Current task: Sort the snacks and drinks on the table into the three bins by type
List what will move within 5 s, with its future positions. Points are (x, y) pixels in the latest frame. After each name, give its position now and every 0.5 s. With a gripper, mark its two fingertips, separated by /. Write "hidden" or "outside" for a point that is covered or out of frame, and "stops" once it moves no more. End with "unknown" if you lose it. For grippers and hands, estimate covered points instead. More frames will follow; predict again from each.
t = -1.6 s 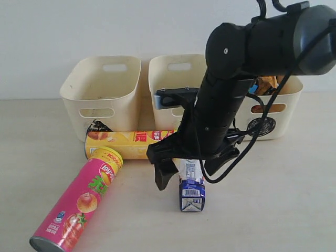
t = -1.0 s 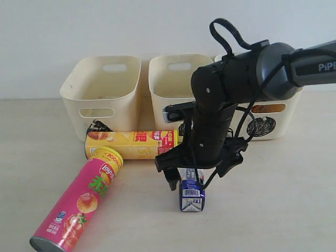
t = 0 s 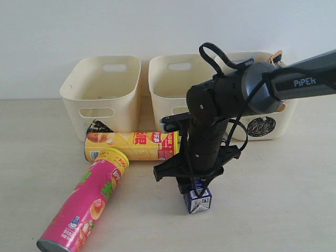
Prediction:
blue and white milk carton: (194, 187) (196, 134) (190, 85) (177, 64) (173, 82) (172, 100) stops
robot's right gripper: (181, 192)/(201, 186) (195, 166)/(214, 156) (167, 81)/(187, 72) (174, 57)/(192, 54) (160, 76)/(186, 70) (178, 75)/(195, 70) (242, 84)/(242, 84) (303, 74)/(303, 74) (313, 121)/(313, 121) (325, 140)/(325, 140) outside

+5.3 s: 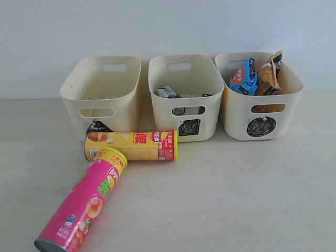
robot's left gripper: outside outside outside outside outside outside outside outside outside (4, 123)/(6, 124) (42, 169)/(64, 184)

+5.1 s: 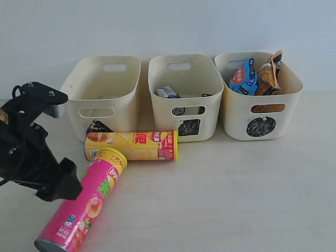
pink chip can: (83, 200) (83, 200) (82, 199) (74, 195) (70, 195) (70, 197) (69, 200) (58, 119) (78, 31) (95, 44) (97, 81)
yellow chip can: (131, 146) (131, 146) (131, 146) (130, 149) (130, 153) stops
robot's left gripper: (42, 173)/(76, 195) (64, 195)/(102, 220) (72, 206)/(107, 228) (70, 208)/(93, 226) (64, 197)/(88, 215) (64, 201)/(88, 219) (63, 203)/(87, 220) (47, 129)/(76, 142) (65, 42)/(94, 46) (86, 52)/(111, 54) (88, 75)/(111, 76)

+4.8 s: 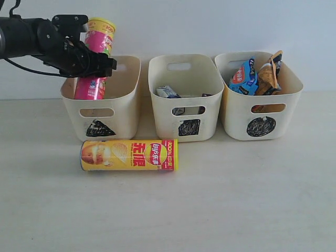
pink chip can: (94, 69) (102, 98) (102, 100) (101, 102) stops
robot's left gripper: (87, 71)/(110, 72) (85, 76)/(114, 77) (79, 52)/(108, 58) (72, 70)/(73, 71) (74, 107)/(75, 109) (125, 130)/(124, 145) (151, 134)/(145, 180) (148, 137)/(144, 181) (145, 139)/(141, 182) (146, 138)/(142, 178) (146, 142)/(143, 178)

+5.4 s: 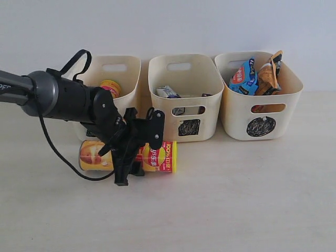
yellow chip can: (128, 156) (131, 131) (111, 72) (94, 28) (101, 44) (113, 67) (118, 86) (118, 95) stops
robot's left gripper: (145, 148)/(143, 176) (151, 132)/(149, 162) (120, 44)/(141, 70) (84, 12)/(114, 19) (94, 34)/(120, 36) (98, 48)/(123, 51) (94, 48)/(127, 50) (104, 43)/(106, 44) (63, 61)/(65, 62) (5, 79)/(8, 80) outside

